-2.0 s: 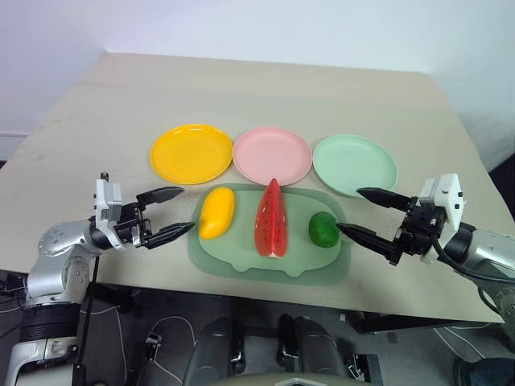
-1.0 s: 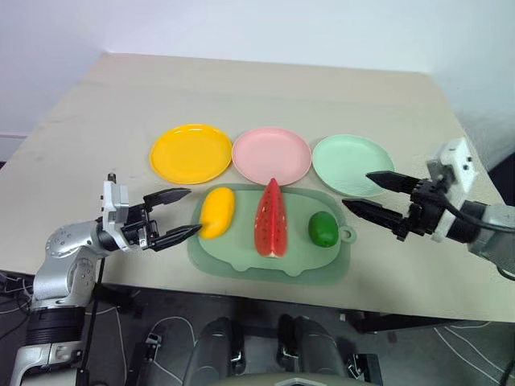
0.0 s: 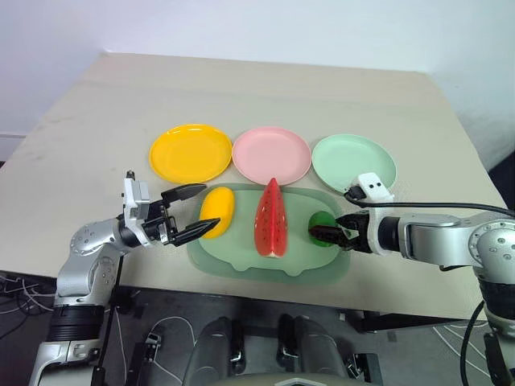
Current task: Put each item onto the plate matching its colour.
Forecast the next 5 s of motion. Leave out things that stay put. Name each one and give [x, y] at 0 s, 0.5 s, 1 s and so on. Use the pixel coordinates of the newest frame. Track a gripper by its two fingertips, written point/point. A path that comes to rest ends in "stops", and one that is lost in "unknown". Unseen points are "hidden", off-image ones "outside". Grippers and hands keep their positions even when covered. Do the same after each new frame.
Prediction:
green lime: [323, 229] [326, 221] [336, 189] [345, 167] [348, 158] hidden hidden [348, 158] stops
left gripper: [207, 186]/[220, 219] [206, 185]/[220, 218] [203, 187]/[217, 220] [198, 186]/[214, 218] [196, 184]/[213, 217] [195, 184]/[212, 215] [198, 186]/[214, 217] [203, 187]/[218, 219] [208, 190]/[223, 222] stops
right gripper: [335, 220]/[308, 231] [334, 217]/[309, 227] [344, 189]/[318, 199] [351, 167]/[327, 175] [340, 160]/[319, 169] [302, 166]/[289, 174] [273, 181]/[263, 187] [259, 195]/[248, 200] [266, 215]/[252, 223] [269, 221]/[259, 232] [264, 220]/[253, 231]

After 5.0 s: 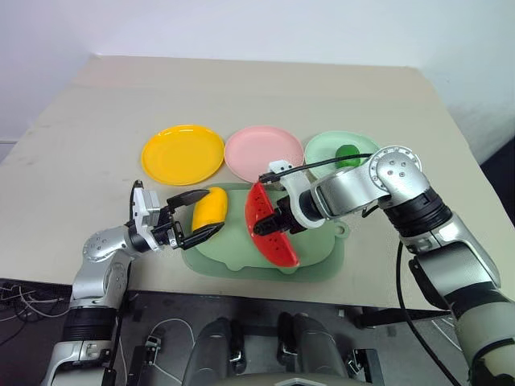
red watermelon slice: [270, 227] [284, 158] [276, 145] [264, 149] [264, 150] [265, 150] [267, 150] [269, 150] [273, 150] stops
left gripper: [210, 191]/[224, 223] [204, 194]/[219, 226] [202, 198]/[217, 230] [201, 197]/[216, 229] [194, 189]/[211, 219] [190, 181]/[211, 208] [189, 176]/[214, 198] [188, 171]/[217, 188] [192, 167]/[224, 181] [201, 197]/[231, 207] [209, 200]/[235, 211]
right gripper: [264, 220]/[253, 231] [278, 155]/[269, 162] [274, 143]/[263, 149] [272, 145]/[256, 156] [303, 137]/[282, 154] [330, 141]/[309, 166] [322, 150]/[304, 179] [315, 160]/[298, 192] [311, 165]/[296, 201] [315, 168]/[303, 205] [323, 164]/[307, 200]

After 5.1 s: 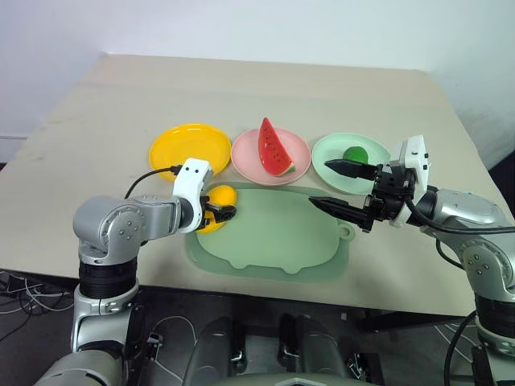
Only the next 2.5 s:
yellow mango: [216, 209] [204, 172] [185, 144] [189, 147] [193, 145] [194, 145]
left gripper: [211, 201]/[236, 211] [194, 163]/[227, 175] [180, 140]/[207, 145] [183, 148]/[207, 151] [177, 146]/[204, 153] [168, 142]/[196, 152]
right gripper: [324, 163]/[308, 199] [325, 162]/[309, 197] [318, 155]/[300, 189] [319, 151]/[300, 184] [323, 152]/[302, 184] [326, 154]/[306, 186]

